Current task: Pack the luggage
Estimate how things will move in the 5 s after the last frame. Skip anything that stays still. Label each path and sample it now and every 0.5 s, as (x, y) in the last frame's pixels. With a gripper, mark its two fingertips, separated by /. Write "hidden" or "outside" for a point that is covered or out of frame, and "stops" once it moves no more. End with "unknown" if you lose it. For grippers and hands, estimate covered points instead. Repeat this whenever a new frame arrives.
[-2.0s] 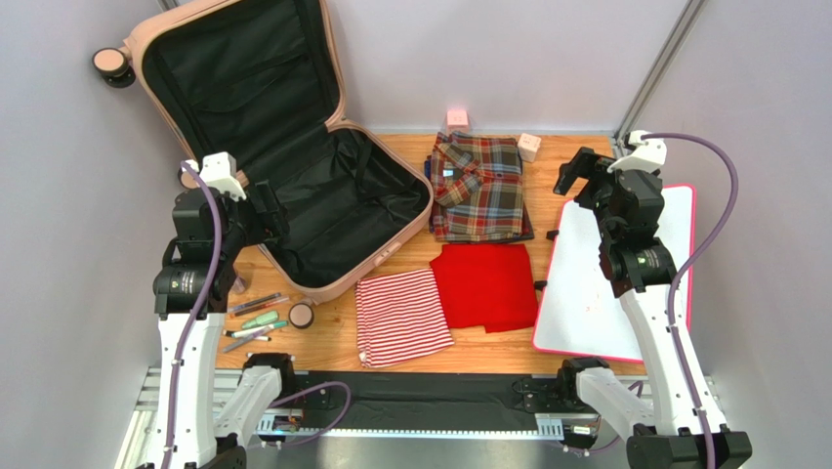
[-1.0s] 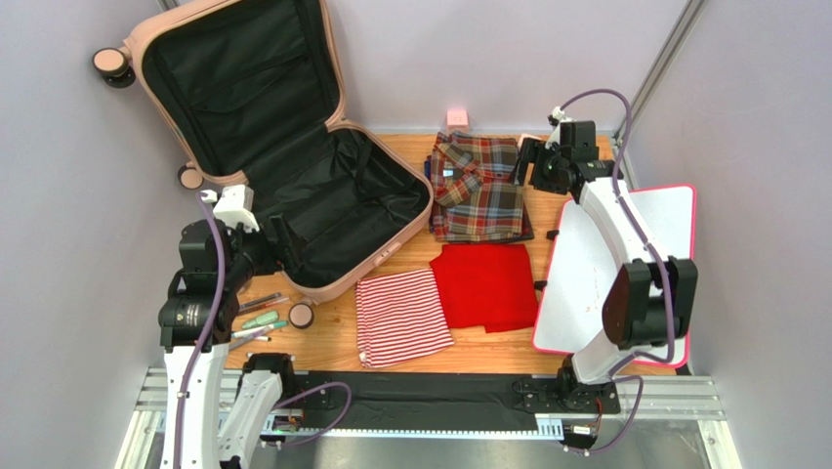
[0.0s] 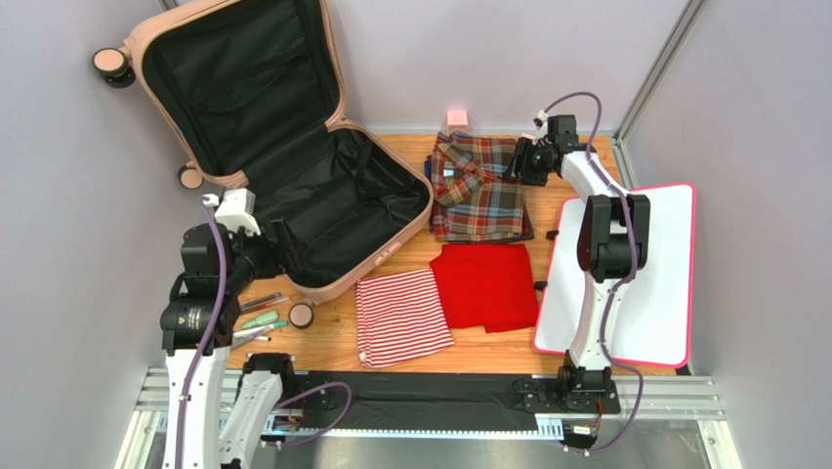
brown multicolour plaid shirt: (477, 187) (476, 186) (472, 179) (466, 167) (449, 157) (380, 162) (330, 180) (352, 194) stops
robot's left gripper: (267, 247)/(304, 243) (266, 250)/(303, 245) (268, 250)/(305, 244) (268, 247)/(305, 242) (271, 247)/(307, 242) (271, 248)/(307, 241) (270, 249)/(306, 242) (274, 256)/(310, 248) (287, 247)/(318, 239) (301, 222)/(323, 214) (314, 229)/(336, 217)
robot's right gripper: (505, 177)/(520, 181) (512, 176)/(513, 176) (500, 161)/(500, 161) (486, 139)/(487, 139) (458, 129)/(459, 129) (385, 136)/(385, 136) (343, 166)/(344, 166) (373, 162)/(374, 161) (366, 172)/(397, 161) (356, 179)/(380, 170) (365, 206)/(387, 198)

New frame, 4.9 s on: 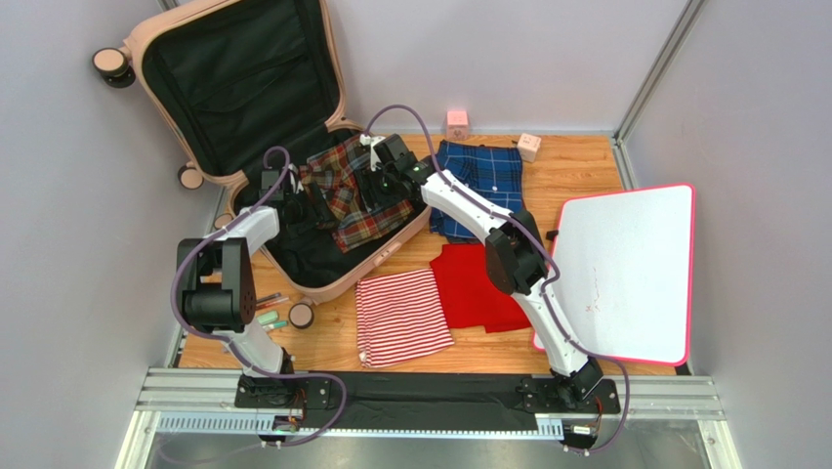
blue plaid shirt: (476, 191) (476, 191) (476, 191) (476, 191) (476, 191) (476, 191) (476, 191) (476, 191) (475, 190) (470, 180) (455, 163)
robot's left gripper: (312, 229)/(334, 217) (330, 224)/(341, 216) (342, 224)/(342, 224) (341, 226)/(344, 224) (315, 232)/(342, 217) (315, 221)/(344, 215) (324, 237)/(351, 233) (323, 244)/(350, 240) stops
robot's right gripper: (365, 206)/(386, 198) (374, 200)/(397, 194) (373, 200)/(398, 193) (371, 199)/(398, 192) (378, 174)/(408, 164) (481, 155)/(513, 157) (502, 183)/(525, 188) (503, 189)/(520, 194) (510, 191)/(510, 191) (503, 168)/(503, 168) (469, 149)/(469, 149)

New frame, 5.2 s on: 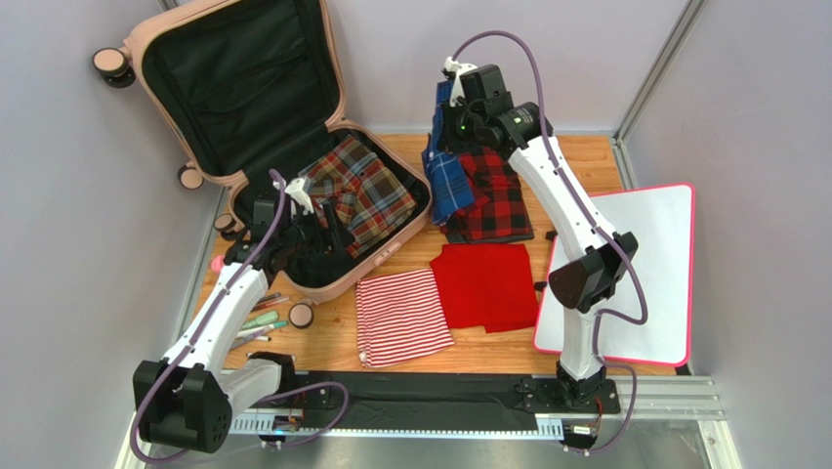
blue plaid shirt: (447, 156) (392, 158) (345, 181) (347, 194) (359, 193) (363, 195) (363, 195) (363, 195) (364, 195) (363, 190) (363, 183)
robot's left gripper: (326, 243)/(353, 238) (311, 238)/(340, 231) (292, 239)/(321, 229) (311, 244)/(337, 235) (323, 242)/(346, 233) (330, 252)/(352, 242) (319, 228)/(341, 216) (311, 219)/(331, 206) (331, 217)/(334, 214) (331, 215)/(331, 215) (340, 212)/(340, 212)
robot's right gripper: (444, 144)/(445, 144) (393, 145)/(393, 144) (327, 157)/(327, 157) (385, 168)/(386, 169) (383, 162)/(383, 162) (375, 143)/(405, 135) (386, 167)/(414, 160) (388, 181)/(412, 176) (392, 176)/(398, 175) (384, 166)/(386, 166) (385, 154)/(386, 154)

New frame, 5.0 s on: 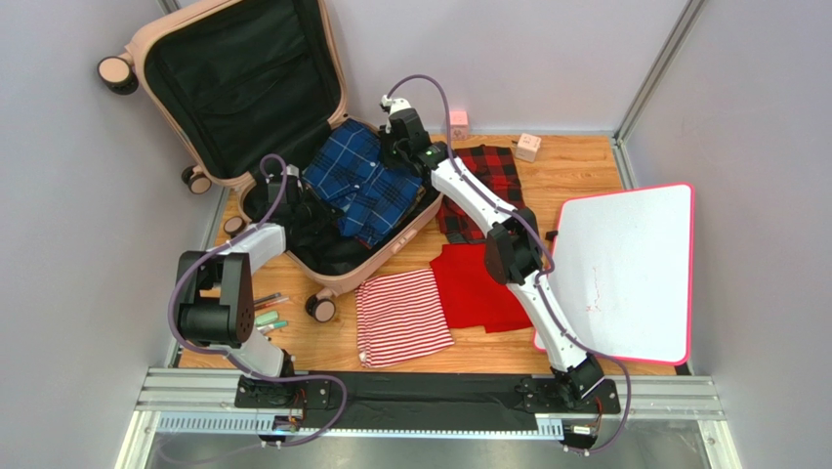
red and black plaid shirt: (481, 195) (481, 195) (481, 195) (481, 195) (481, 195) (481, 195) (480, 182) (485, 165) (466, 162) (423, 162) (371, 171)
robot's left gripper: (341, 212)/(341, 212) (315, 220)/(338, 203) (296, 227)/(324, 214) (299, 246)/(326, 235) (304, 249)/(330, 240) (305, 249)/(331, 240) (307, 248)/(332, 239) (308, 242)/(333, 234) (307, 233)/(333, 225) (298, 223)/(324, 215) (287, 225)/(315, 216)
robot's right gripper: (385, 154)/(386, 154) (376, 152)/(407, 146) (451, 123)/(484, 122) (510, 180)/(537, 186) (503, 191)/(524, 196) (512, 192)/(512, 192) (510, 168)/(510, 168) (499, 147)/(499, 147) (478, 137)/(478, 137) (424, 129)/(424, 129) (352, 140)/(352, 140)

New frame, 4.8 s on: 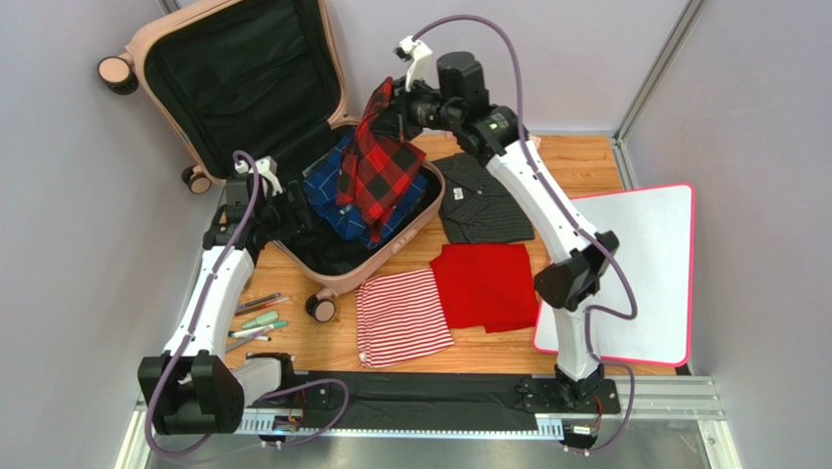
red and black plaid shirt: (378, 162) (356, 189) (366, 190) (373, 196) stops
robot's left gripper: (289, 226)/(317, 216) (291, 225)/(318, 215) (317, 226)/(339, 214) (329, 218)/(349, 207) (331, 220)/(349, 210) (332, 220)/(348, 212) (332, 221)/(347, 213) (331, 223)/(347, 215) (327, 227)/(344, 220) stops
robot's right gripper: (373, 124)/(373, 124) (365, 164)/(365, 164) (382, 168)/(382, 168) (395, 184)/(424, 180) (404, 172)/(428, 177) (392, 184)/(414, 189) (388, 189)/(410, 194) (388, 188)/(412, 193) (389, 186)/(414, 191) (389, 181)/(412, 186) (383, 182)/(404, 185)

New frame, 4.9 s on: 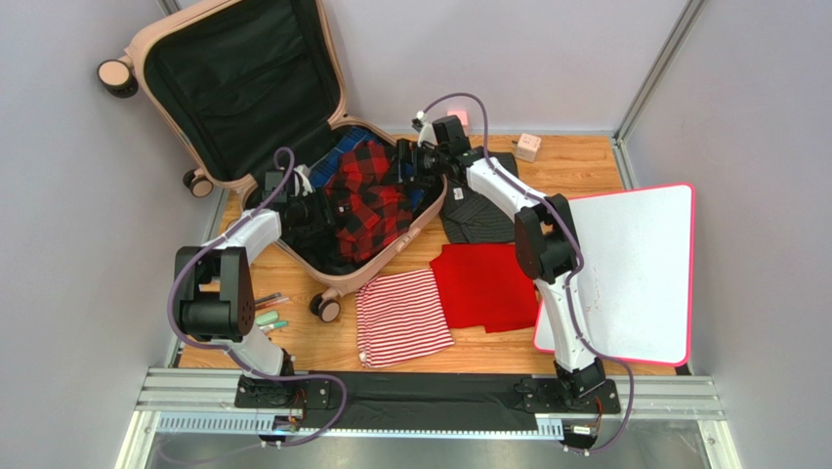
red and black plaid shirt: (369, 200) (369, 200) (366, 203) (358, 203) (348, 202) (342, 199) (351, 196) (361, 193) (374, 189) (377, 184) (378, 183)
robot's left gripper: (327, 230)/(343, 223) (328, 230)/(344, 223) (326, 230)/(343, 221) (298, 210)/(322, 198) (279, 213)/(304, 199) (296, 228)/(318, 214) (323, 234)/(341, 221) (350, 228)/(353, 227) (366, 223)/(368, 221) (370, 216)/(372, 214) (358, 219)/(379, 204)
robot's right gripper: (383, 181)/(404, 185) (383, 187)/(402, 188) (392, 195)/(394, 195) (364, 176)/(364, 176) (318, 180)/(318, 180) (364, 167)/(364, 167) (374, 162)/(374, 162) (378, 158)/(379, 157) (381, 152)/(382, 152) (377, 144)/(378, 144) (370, 135)/(398, 125)

